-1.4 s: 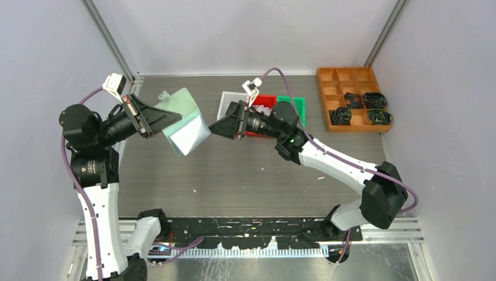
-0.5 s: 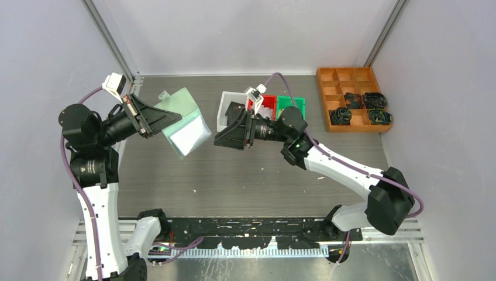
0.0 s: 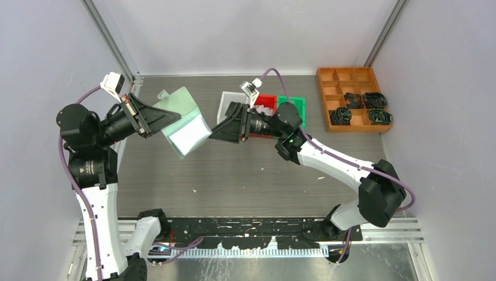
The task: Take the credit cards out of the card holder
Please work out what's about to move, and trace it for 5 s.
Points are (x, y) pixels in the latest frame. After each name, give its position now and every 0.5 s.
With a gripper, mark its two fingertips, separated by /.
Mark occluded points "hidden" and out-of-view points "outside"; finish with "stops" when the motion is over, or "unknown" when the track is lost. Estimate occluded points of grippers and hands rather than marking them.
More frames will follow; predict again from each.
robot's left gripper: (180, 115)/(180, 115) (180, 115)/(180, 115) (180, 115)/(180, 115) (181, 118)/(181, 117) (182, 128)/(186, 130) (175, 129)/(182, 136) (177, 122)/(182, 125) (176, 119)/(176, 119) stops
robot's right gripper: (209, 135)/(209, 132) (205, 136)/(205, 132) (199, 134)/(199, 130) (190, 128)/(189, 126) (197, 113)/(197, 114) (195, 118)/(195, 119) (189, 122)/(189, 122) (190, 125)/(190, 126) (203, 132)/(202, 134) stops

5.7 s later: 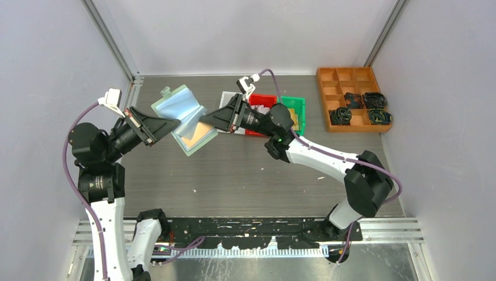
green card holder: (184, 120) (184, 121) (187, 125) (190, 132) (190, 132) (188, 130) (184, 130) (184, 129) (183, 128) (184, 132) (187, 139)
robot's left gripper: (179, 120)/(179, 120) (180, 121)/(180, 120) (182, 125)/(183, 125) (184, 138)/(188, 142) (184, 141)/(188, 151) (175, 141)/(184, 151) (175, 134)/(181, 138) (176, 130)/(176, 131) (177, 130)/(177, 130) (178, 129)/(179, 129) (178, 126)/(179, 126)
robot's right gripper: (200, 118)/(200, 119) (190, 118)/(189, 119) (189, 120)/(188, 120) (191, 127)/(190, 128) (191, 126)/(191, 127) (189, 126)/(189, 127) (184, 127)/(184, 128) (183, 125)/(183, 128) (191, 141)/(189, 142) (197, 147)/(197, 146) (196, 155)/(197, 154)

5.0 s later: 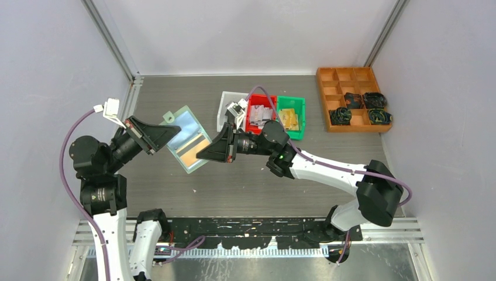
green card holder: (187, 139) (188, 140) (190, 137) (190, 136) (189, 135) (187, 133) (186, 133) (187, 136) (189, 139) (191, 141) (195, 147)
robot's right gripper: (196, 155)/(197, 154) (198, 156)/(198, 154) (204, 155)/(204, 154) (207, 155)/(207, 153) (207, 154)/(207, 153) (205, 147)/(205, 147) (200, 142)/(201, 142) (200, 134)/(198, 135) (197, 133)/(196, 134) (192, 135)/(192, 135) (199, 143)/(198, 143)

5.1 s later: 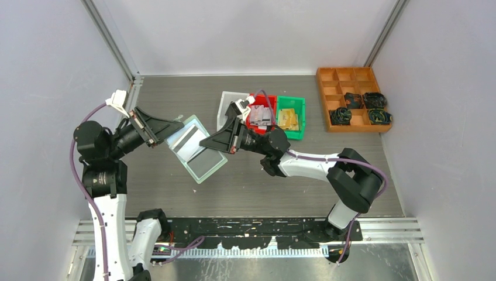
green card holder: (196, 148) (200, 148) (199, 146) (199, 147) (196, 141) (191, 132) (187, 127) stops
white card with black stripe: (189, 143) (193, 144) (192, 142) (191, 143) (189, 138) (184, 130) (182, 125) (182, 124) (184, 125) (187, 126) (189, 126)
robot's left gripper: (182, 124)/(182, 123) (185, 134)/(185, 134) (187, 140)/(188, 140) (189, 143)/(189, 144) (184, 134)/(185, 134) (181, 127)/(181, 126) (180, 124)/(181, 123) stops
robot's right gripper: (199, 142)/(199, 142) (203, 140)/(202, 140) (200, 142)/(200, 142) (198, 143)/(198, 143) (221, 112)/(225, 113) (200, 129)/(201, 133) (190, 137)/(191, 141) (186, 132)/(186, 134) (189, 135)/(189, 135) (191, 136)/(191, 136) (193, 135)/(193, 135)

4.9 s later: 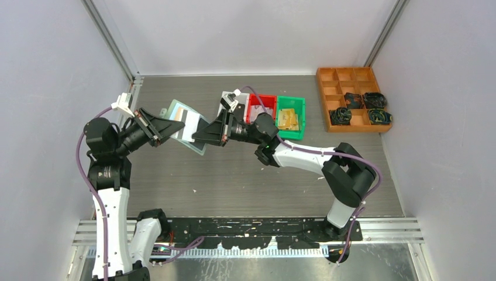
green card holder: (188, 127) (190, 128) (187, 126) (188, 127) (189, 128) (190, 128) (191, 129) (192, 132) (194, 138) (195, 144) (196, 150)
white card with black stripe: (188, 126) (191, 127) (190, 126) (192, 126) (202, 127) (228, 125) (248, 121) (264, 117) hidden hidden hidden
robot's left gripper: (183, 124)/(183, 123) (183, 124)/(183, 123) (183, 123)/(183, 123) (183, 124)/(183, 123) (183, 124)/(183, 123) (185, 126)/(185, 126) (184, 129)/(185, 130) (185, 128)/(185, 128) (185, 126)/(185, 126) (187, 134)/(187, 134) (189, 148)/(190, 149)
robot's right gripper: (193, 135)/(193, 135) (195, 136)/(195, 136) (195, 133)/(194, 136) (193, 125)/(193, 125) (200, 128)/(200, 128) (241, 120)/(241, 120) (268, 109)/(268, 109) (265, 112)/(266, 112) (258, 112)/(263, 114) (253, 99)/(270, 101) (211, 141)/(219, 125)

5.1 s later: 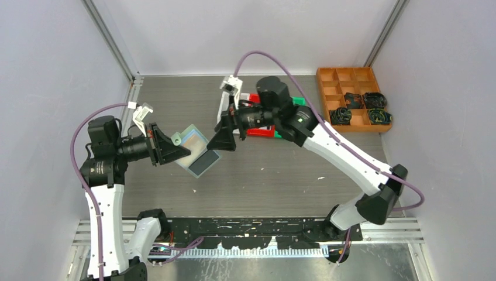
green card holder: (196, 151) (196, 153) (193, 147) (191, 143) (190, 143) (188, 144) (188, 150) (187, 155) (186, 144) (191, 119) (192, 119)
robot's left gripper: (190, 150)/(190, 151) (192, 155)/(192, 156) (191, 154)/(193, 160) (191, 145)/(192, 149) (190, 144)/(190, 144) (189, 155)/(190, 156) (188, 162)/(189, 163) (187, 164)/(188, 167) (188, 151)/(192, 156) (189, 140)/(190, 143) (187, 132)/(188, 136)
robot's right gripper: (208, 145)/(215, 129) (201, 162)/(202, 150) (195, 155)/(195, 154) (195, 121)/(195, 120) (193, 131)/(194, 126) (198, 146)/(198, 138) (193, 154)/(194, 148) (191, 155)/(191, 154) (194, 136)/(194, 135) (201, 120)/(201, 119) (200, 121)/(200, 120)

